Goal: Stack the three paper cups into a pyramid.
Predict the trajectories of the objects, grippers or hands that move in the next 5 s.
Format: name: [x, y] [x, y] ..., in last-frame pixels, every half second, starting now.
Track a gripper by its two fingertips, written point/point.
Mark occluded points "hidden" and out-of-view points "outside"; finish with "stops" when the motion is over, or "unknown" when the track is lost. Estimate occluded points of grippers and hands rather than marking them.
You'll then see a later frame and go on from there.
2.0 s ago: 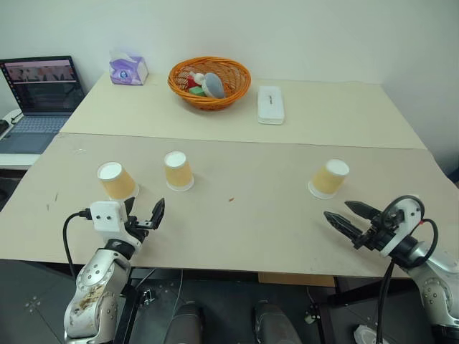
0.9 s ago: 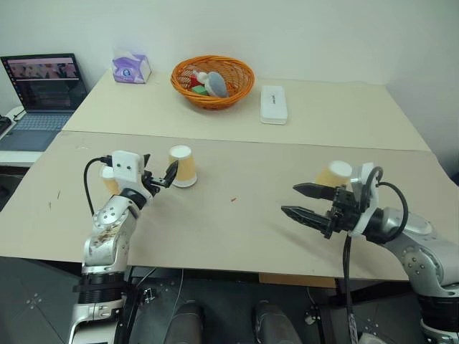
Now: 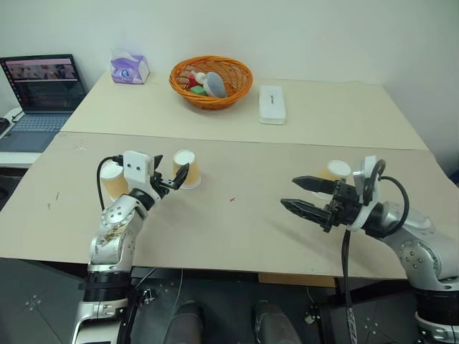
yellow paper cup: [186, 169] [191, 168] [179, 170] [179, 170] [181, 170] [179, 169] [210, 141] [237, 182] [246, 187] stops
left gripper: [163, 155]/[189, 163] [176, 150]/[202, 161] [157, 140]/[186, 146] [167, 147]/[194, 155] [169, 150]/[196, 157] [166, 153]/[189, 158] [201, 123]/[225, 134] [236, 163]/[252, 180] [244, 167]/[261, 186] [250, 164]/[268, 187] [190, 148]/[218, 158]
right gripper: [280, 200]/[292, 180] [280, 199]/[293, 180] [283, 196]/[295, 176] [283, 195]/[296, 175] [285, 197]/[297, 179] [285, 196]/[297, 177] [286, 196]/[299, 176] [293, 210]/[305, 187] [312, 214]/[324, 191] [310, 213]/[322, 190] [307, 213]/[319, 190]

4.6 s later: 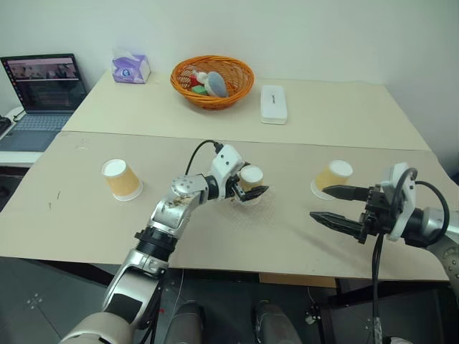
yellow paper cup: [122, 180] hidden hidden [124, 179] [124, 178] hidden hidden [121, 180] [120, 181] [155, 154] [191, 160]
left gripper: [250, 164]/[269, 187] [175, 143]/[205, 151] [111, 133]/[150, 128] [91, 163]/[130, 154] [91, 168]/[128, 158] [95, 158]/[133, 148] [95, 153]/[134, 145] [90, 165]/[129, 157] [93, 173]/[125, 167] [139, 146]/[164, 146] [177, 148]/[201, 155]
right gripper: [310, 213]/[322, 189] [306, 214]/[318, 190] [302, 214]/[314, 191] [300, 215]/[310, 192] [300, 214]/[311, 191] [302, 213]/[313, 190] [304, 212]/[314, 189] [304, 212]/[314, 189] [304, 210]/[314, 187] [305, 209]/[316, 186] [314, 213]/[324, 188]

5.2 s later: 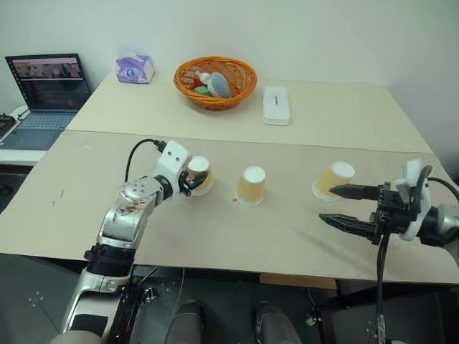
yellow paper cup: [199, 176] [218, 180] [223, 182] [223, 183] [224, 186] stops
left gripper: [185, 161]/[207, 172] [208, 162]/[226, 176] [213, 164]/[231, 178] [214, 165]/[231, 181] [221, 157]/[242, 178] [238, 115]/[261, 140] [249, 115]/[268, 146] [251, 155]/[261, 191] [244, 158]/[259, 189] [239, 163]/[254, 191] [235, 167]/[251, 193]
right gripper: [319, 215]/[329, 190] [317, 218]/[328, 192] [317, 218]/[328, 192] [317, 217]/[328, 191] [318, 215]/[330, 189] [319, 210]/[332, 186] [332, 202]/[351, 182] [345, 186]/[371, 173] [330, 172]/[353, 160] [333, 168]/[356, 157] [334, 168]/[355, 158]

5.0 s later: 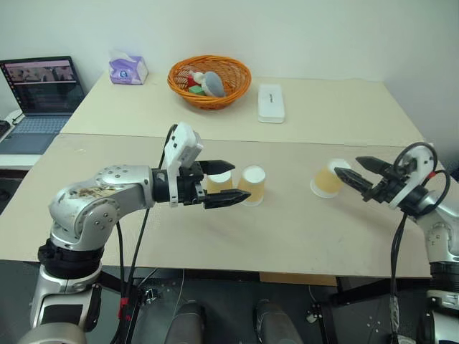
yellow paper cup: [331, 179] [327, 179] [326, 178] [325, 167] [278, 135] [251, 147] [244, 156] [240, 162] [243, 159] [245, 159] [247, 159]
left gripper: [235, 167]/[251, 193] [233, 169]/[249, 196] [222, 171]/[238, 198] [194, 191]/[209, 214] [191, 195]/[206, 217] [196, 192]/[210, 216] [199, 190]/[213, 214] [202, 188]/[216, 212] [199, 183]/[214, 204] [195, 176]/[210, 196] [175, 171]/[191, 185]
right gripper: [334, 168]/[355, 158] [326, 172]/[347, 164] [319, 172]/[343, 164] [320, 158]/[343, 149] [274, 131]/[294, 111] [245, 144]/[261, 122] [238, 154]/[253, 131] [234, 159]/[249, 136] [262, 158]/[277, 139] [294, 158]/[309, 144] [336, 159]/[354, 152]

